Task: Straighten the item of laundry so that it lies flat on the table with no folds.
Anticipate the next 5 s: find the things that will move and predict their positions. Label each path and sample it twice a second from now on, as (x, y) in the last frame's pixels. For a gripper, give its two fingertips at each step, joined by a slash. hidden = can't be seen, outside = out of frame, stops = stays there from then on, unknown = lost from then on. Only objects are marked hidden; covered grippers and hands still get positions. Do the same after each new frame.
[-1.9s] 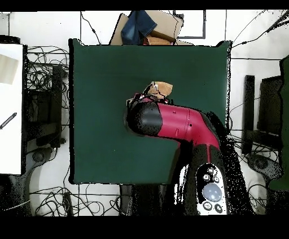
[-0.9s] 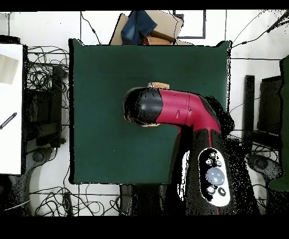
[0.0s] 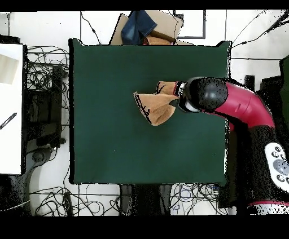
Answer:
orange towel: (158, 102) (158, 102) (157, 103) (162, 104) (168, 104) (177, 104) (179, 107) (191, 114) (195, 123) (194, 128) (196, 129)
gripper: (183, 91)/(183, 91) (185, 91)/(185, 91) (183, 88)/(183, 88) (187, 93)/(187, 93) (189, 99)/(189, 99) (193, 98)/(193, 98) (202, 103)/(202, 103) (212, 116)/(212, 116) (217, 129)/(217, 129) (218, 132)/(218, 132) (220, 132)/(220, 132)

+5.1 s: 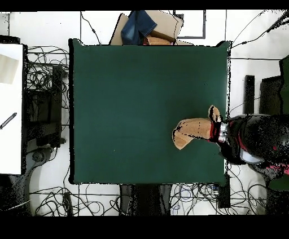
orange towel: (196, 129) (201, 130) (211, 137) (213, 139) (218, 152) (214, 170) (218, 150) (215, 135) (207, 146) (211, 149) (205, 147)
gripper: (221, 132)/(221, 132) (232, 135)/(232, 135) (243, 147)/(243, 147) (246, 153)/(246, 153) (246, 168)/(246, 168) (253, 191)/(253, 191) (248, 165)/(248, 165) (238, 151)/(238, 151) (230, 160)/(230, 160) (233, 160)/(233, 160) (227, 154)/(227, 154)

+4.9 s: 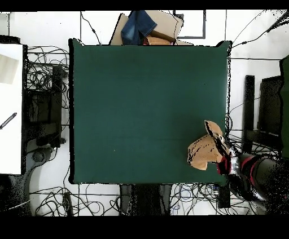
orange towel: (208, 147) (195, 143) (191, 141) (191, 139) (186, 138) (183, 139) (182, 139) (173, 139) (159, 136) (157, 136) (154, 134)
gripper: (229, 156)/(229, 156) (210, 136)/(210, 136) (189, 138)/(189, 138) (180, 142)/(180, 142) (176, 144)/(176, 144) (178, 144)/(178, 144) (177, 143)/(177, 143) (148, 139)/(148, 139) (123, 139)/(123, 139) (123, 138)/(123, 138) (120, 130)/(120, 130)

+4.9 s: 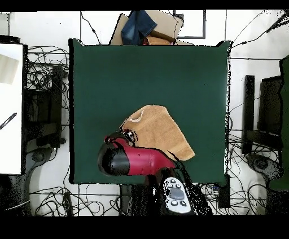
gripper: (121, 130)/(121, 130) (115, 128)/(115, 128) (113, 129)/(113, 129) (112, 126)/(116, 126) (111, 122)/(120, 121) (117, 119)/(126, 118) (126, 120)/(135, 121) (129, 118)/(137, 119) (127, 118)/(136, 119) (119, 131)/(128, 132) (126, 124)/(135, 126)

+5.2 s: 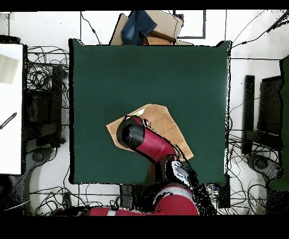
gripper: (134, 117)/(142, 118) (131, 106)/(140, 107) (150, 88)/(159, 88) (149, 96)/(157, 95) (142, 96)/(151, 95) (142, 92)/(150, 91) (146, 92)/(155, 92) (149, 97)/(158, 97) (144, 104)/(153, 103) (135, 108)/(144, 106) (131, 112)/(140, 111)

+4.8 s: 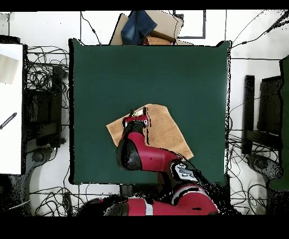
gripper: (132, 110)/(140, 109) (134, 117)/(142, 115) (134, 119)/(142, 118) (130, 124)/(138, 122) (131, 123)/(138, 121) (130, 123)/(138, 121) (130, 122)/(138, 120) stops

